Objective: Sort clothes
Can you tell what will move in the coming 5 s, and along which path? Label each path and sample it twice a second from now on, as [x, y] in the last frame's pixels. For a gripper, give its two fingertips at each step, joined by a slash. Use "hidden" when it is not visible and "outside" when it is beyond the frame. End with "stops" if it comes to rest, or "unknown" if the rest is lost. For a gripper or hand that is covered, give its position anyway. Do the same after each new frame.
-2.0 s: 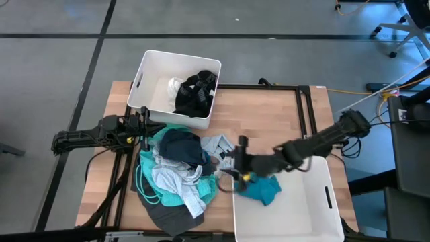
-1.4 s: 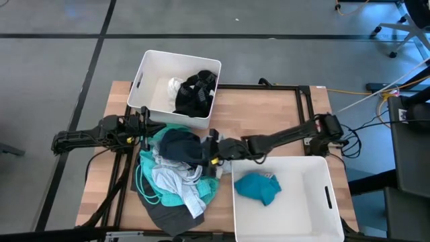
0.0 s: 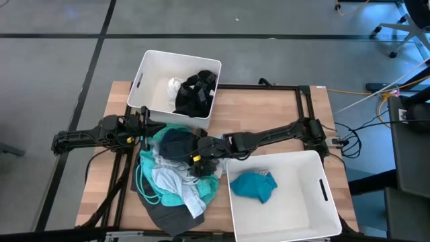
navy garment: [182, 147] [181, 147] [181, 146] [182, 144] [184, 143] [192, 136] [204, 127] [220, 123] [242, 126] [264, 130] [271, 150]
robot's right gripper: [180, 160]/[182, 149] [187, 164]/[189, 154] [188, 158]/[189, 153] [190, 153]/[190, 152] [195, 143]/[195, 143] [202, 131]/[203, 130] [212, 117]/[212, 116] [229, 106]/[230, 105] [259, 89]/[259, 88] [280, 98]/[280, 96] [281, 134]/[281, 133]

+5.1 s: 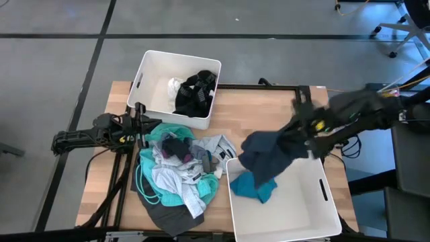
navy garment: [270, 156] [256, 172] [259, 179] [260, 181] [262, 184] [264, 188] stops
navy and purple sock: [177, 149] [177, 149] [177, 149] [177, 149] [177, 149] [177, 149] [177, 149] [177, 149] [177, 149] [179, 148] [188, 150]
robot's right gripper: [274, 139]/[274, 138] [261, 174]/[261, 173] [271, 175]/[272, 174] [265, 177]/[267, 171] [242, 172]/[244, 159] [203, 160]/[203, 148] [187, 150]/[189, 138] [183, 159]/[184, 149] [184, 161]/[185, 151] [185, 155]/[185, 155] [189, 149]/[189, 148]

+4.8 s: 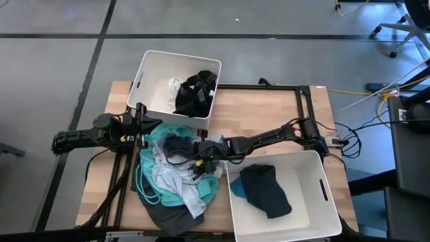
navy and purple sock: [181, 148] [199, 152] [222, 159] [243, 166] [254, 172] [254, 174] [250, 176] stops
robot's right gripper: [185, 151]/[185, 150] [197, 150]/[198, 150] [219, 154]/[219, 153] [247, 167]/[247, 166] [269, 177]/[269, 177] [262, 174]/[262, 173] [257, 174]/[259, 167] [239, 180]/[239, 169] [215, 164]/[216, 152] [204, 140]/[207, 130] [204, 152]/[206, 144]

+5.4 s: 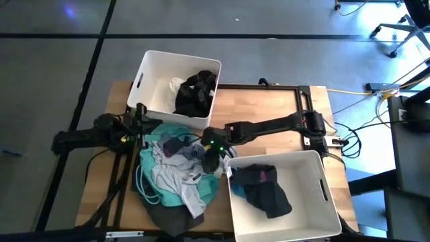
gray and teal sock: [203, 157] [203, 157] [206, 155] [212, 150] [222, 146] [222, 146] [222, 146] [222, 146] [222, 146] [227, 151] [235, 158]
navy and slate sock: [173, 144] [173, 144] [173, 143] [177, 140] [189, 133] stops
robot's left gripper: [163, 121]/[163, 122] [163, 121]/[163, 122] [163, 122]/[163, 122] [163, 122]/[163, 122] [163, 123]/[163, 123] [166, 129]/[166, 129] [175, 135]/[175, 135] [189, 133]/[188, 141] [200, 136]/[200, 142] [200, 142]/[200, 143] [195, 147]/[195, 147]
robot's right gripper: [205, 159]/[208, 151] [206, 162]/[207, 155] [205, 157]/[205, 156] [210, 148]/[210, 146] [218, 144]/[218, 142] [217, 144]/[217, 143] [217, 144]/[217, 143] [217, 145]/[217, 143] [217, 145]/[217, 143] [217, 145]/[217, 143] [222, 151]/[222, 149]

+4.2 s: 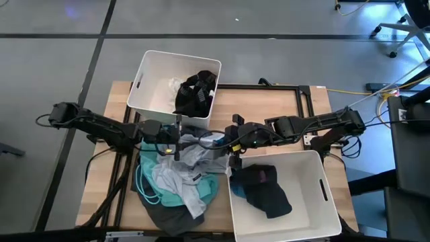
gray and teal sock: [222, 146] [230, 154] [238, 161] [250, 185] [246, 184] stops
robot's left gripper: [200, 136]/[200, 143] [199, 144]/[199, 144] [195, 148]/[195, 149] [194, 148]/[194, 149] [194, 147]/[194, 148] [196, 142]/[195, 149] [180, 143]/[179, 150] [179, 145]/[178, 151] [179, 145]/[179, 151] [180, 143]/[179, 149] [180, 140]/[179, 147]
robot's right gripper: [217, 145]/[217, 143] [216, 145]/[217, 144] [231, 159]/[231, 157] [253, 181]/[253, 179] [253, 181]/[255, 173] [246, 181]/[249, 169] [216, 155]/[219, 142] [199, 150]/[201, 139] [192, 162]/[192, 151] [195, 152]/[195, 151] [194, 144]/[194, 144]

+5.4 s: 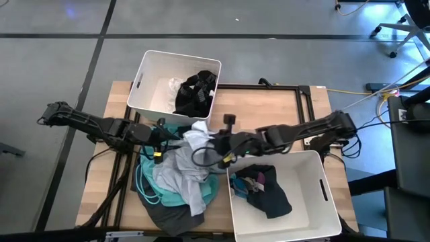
light gray shirt: [196, 161] [208, 144] [232, 120] [257, 104] [281, 124] [274, 163] [261, 175] [259, 181] stops
robot's right gripper: [206, 137]/[207, 136] [226, 112]/[226, 111] [251, 88]/[252, 86] [280, 68]/[281, 67] [316, 99]/[316, 97] [296, 130]/[297, 128] [268, 169]/[268, 167] [261, 168]/[262, 165] [264, 184]/[267, 174] [266, 160]/[269, 151] [272, 160]/[274, 154]

